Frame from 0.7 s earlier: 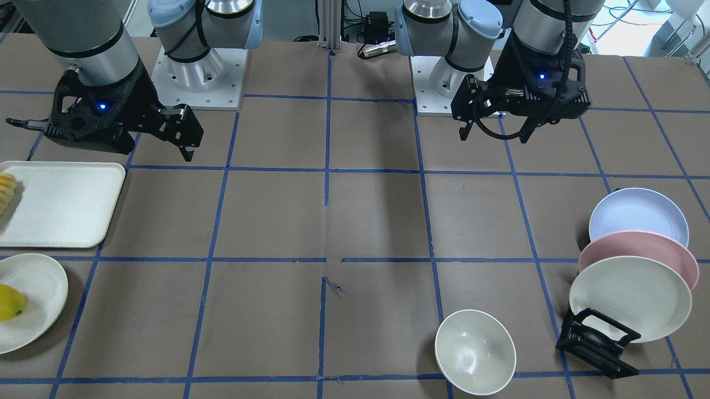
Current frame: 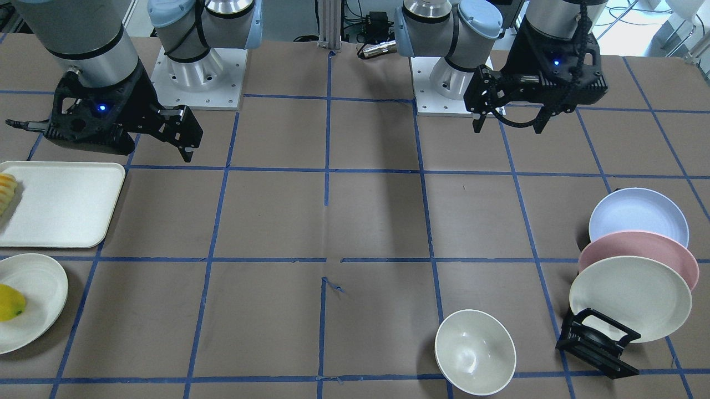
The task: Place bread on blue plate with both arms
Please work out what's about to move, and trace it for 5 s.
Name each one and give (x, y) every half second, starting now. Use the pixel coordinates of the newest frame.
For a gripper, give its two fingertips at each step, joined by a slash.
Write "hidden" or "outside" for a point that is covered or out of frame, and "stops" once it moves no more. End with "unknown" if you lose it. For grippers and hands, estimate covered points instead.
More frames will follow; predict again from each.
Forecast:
blue plate: (639, 221) (639, 221) (639, 221) (639, 221) (639, 221) (639, 220) (640, 219) (643, 209) (651, 179) (582, 183) (472, 205)
striped yellow bread: (1, 195) (1, 195) (1, 195) (1, 195) (1, 195) (1, 195) (2, 194) (2, 192) (1, 186) (25, 183) (63, 182)
robot's left gripper: (535, 132)/(480, 131) (655, 129)/(614, 148) (698, 131)/(676, 157) (696, 171)/(674, 195) (682, 191)/(662, 211) (674, 202)/(661, 213) (667, 207)/(667, 208) (674, 203)/(674, 203) (695, 164)/(695, 164) (657, 129)/(657, 129) (534, 163)/(534, 163)
robot's right gripper: (189, 157)/(132, 151) (186, 163)/(131, 157) (75, 189)/(21, 177) outside outside outside outside (1, 210)/outside outside (5, 193)/outside (45, 186)/(40, 186)

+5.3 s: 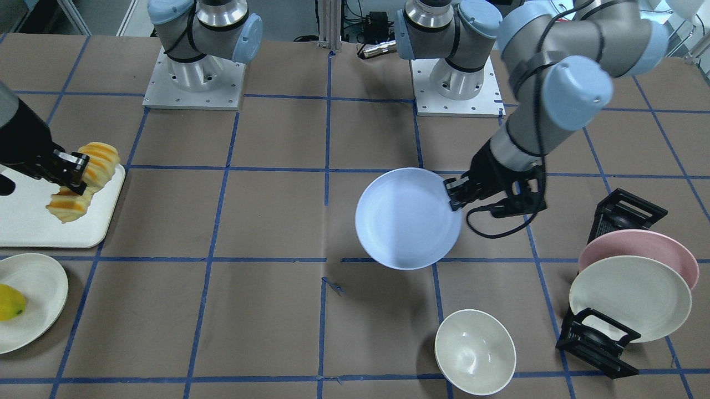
blue plate: (408, 218) (352, 223) (330, 228) (330, 232) stops
striped yellow bread: (84, 182) (158, 190) (217, 201) (266, 215) (311, 228) (323, 234) stops
robot's left gripper: (456, 204)/(456, 204) (382, 221)/(382, 221) (369, 226)/(369, 226) (401, 231)/(374, 230) (481, 198)/(435, 196) (507, 162)/(454, 158) (503, 153)/(448, 148) (513, 148)/(458, 145) (516, 142)/(461, 139) stops
robot's right gripper: (83, 190)/(78, 189) (159, 196)/(154, 195) (223, 213)/(217, 213) (269, 229)/(264, 228) (312, 230)/(307, 230) (333, 233)/(326, 232) (345, 235)/(315, 231) (340, 229)/(298, 224) (272, 203)/(225, 195) (189, 177)/(139, 168) (176, 157)/(124, 148)

